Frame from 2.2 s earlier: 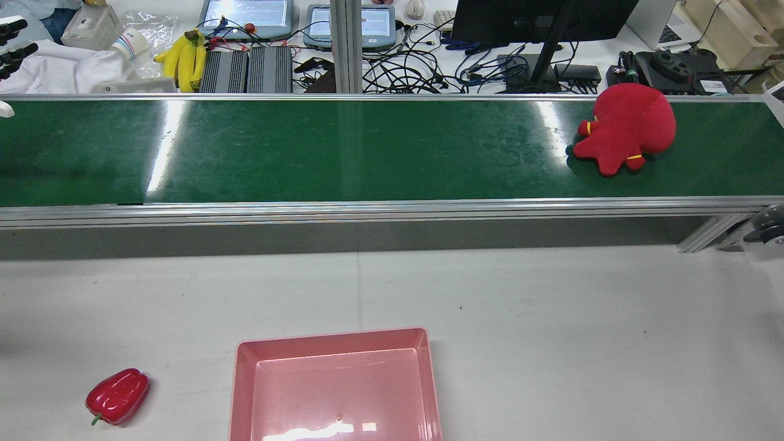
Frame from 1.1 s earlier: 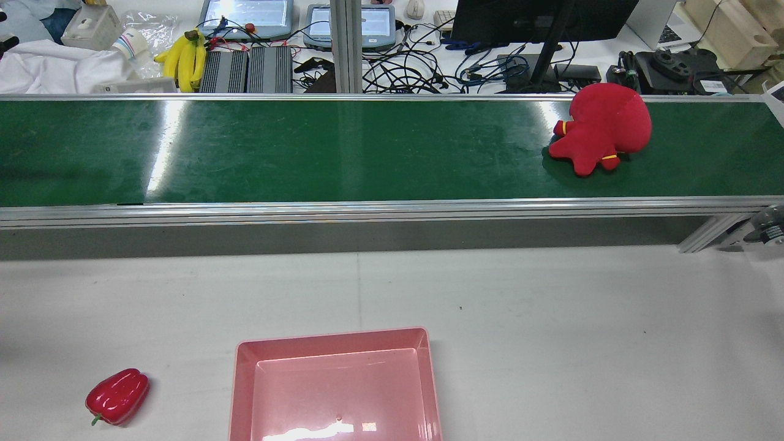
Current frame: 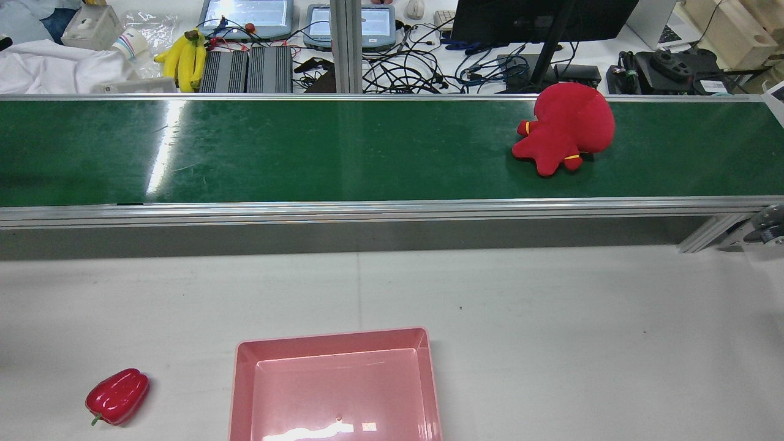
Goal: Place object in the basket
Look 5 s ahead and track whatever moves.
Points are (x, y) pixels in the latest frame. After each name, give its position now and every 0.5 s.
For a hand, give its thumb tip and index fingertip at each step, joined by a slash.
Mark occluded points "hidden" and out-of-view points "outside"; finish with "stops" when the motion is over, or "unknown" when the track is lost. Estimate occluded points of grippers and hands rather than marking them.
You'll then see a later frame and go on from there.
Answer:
red plush toy: (567, 127) (555, 127) (543, 127) (528, 127) (510, 127) (498, 127) (490, 127) (471, 127) (453, 127) (443, 127) (427, 127)

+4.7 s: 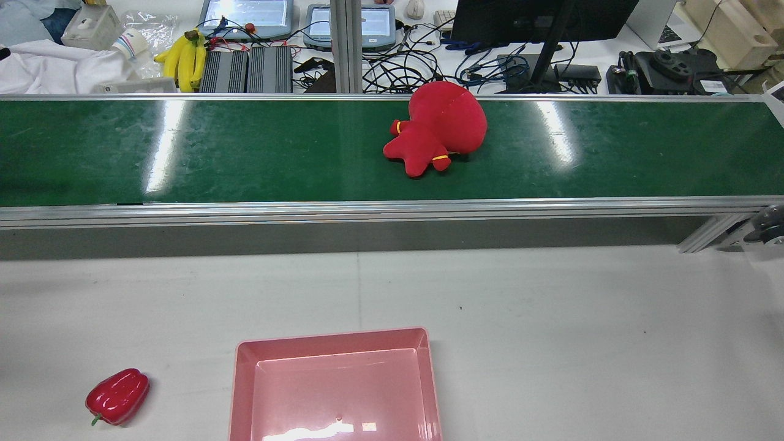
red plush toy: (439, 127) (419, 127) (404, 127) (392, 127) (374, 127) (358, 127) (346, 127) (329, 127) (312, 127) (300, 127) (280, 127)
five-fingered robot hand: (0, 118)/(10, 51) (0, 115)/(11, 48) (0, 114)/(10, 47) (0, 114)/(9, 48) (0, 116)/(14, 51) (31, 116)/(56, 54) (78, 113)/(101, 56) (105, 113)/(121, 48) (127, 115)/(136, 44) (137, 122)/(146, 49) (136, 125)/(144, 54)

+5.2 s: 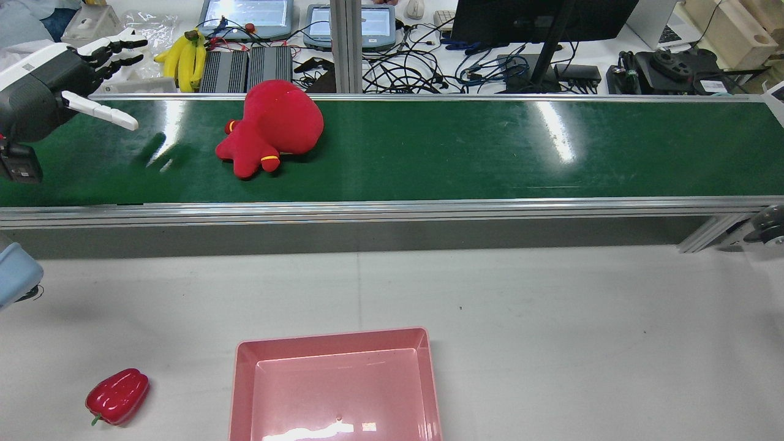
red plush toy: (272, 127) (260, 127) (248, 127) (235, 127) (218, 127) (199, 127) (186, 127) (171, 127) (156, 127) (136, 127) (127, 129)
five-fingered robot hand: (136, 126)/(143, 56) (135, 129)/(142, 59) (135, 129)/(142, 59) (137, 130)/(144, 61) (135, 132)/(143, 65) (133, 136)/(140, 69) (131, 136)/(139, 70) (135, 139)/(139, 72) (138, 142)/(144, 73) (141, 145)/(150, 73) (142, 151)/(151, 83)

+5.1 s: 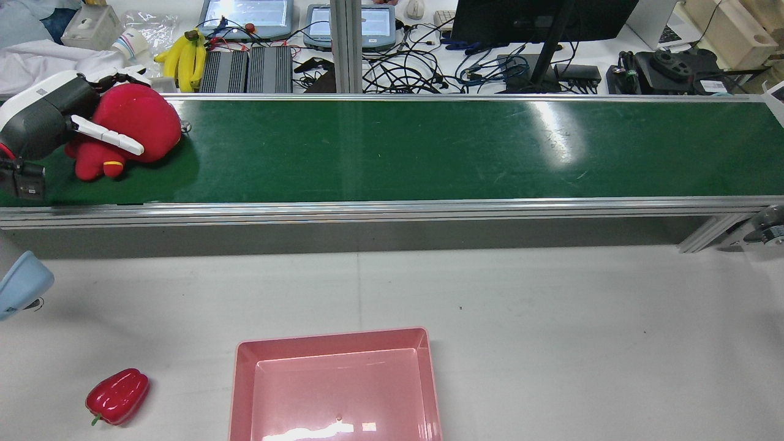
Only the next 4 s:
red plush toy: (126, 130) (118, 135) (155, 158) (198, 202) (257, 288) (300, 351) (310, 354) (333, 395) (346, 414)
five-fingered robot hand: (142, 152)/(151, 85) (141, 148)/(149, 94) (177, 172)/(195, 114) (220, 217)/(247, 156) (278, 307)/(310, 239) (318, 374)/(351, 296) (317, 380)/(350, 289) (283, 402)/(333, 288) (223, 388)/(287, 277)

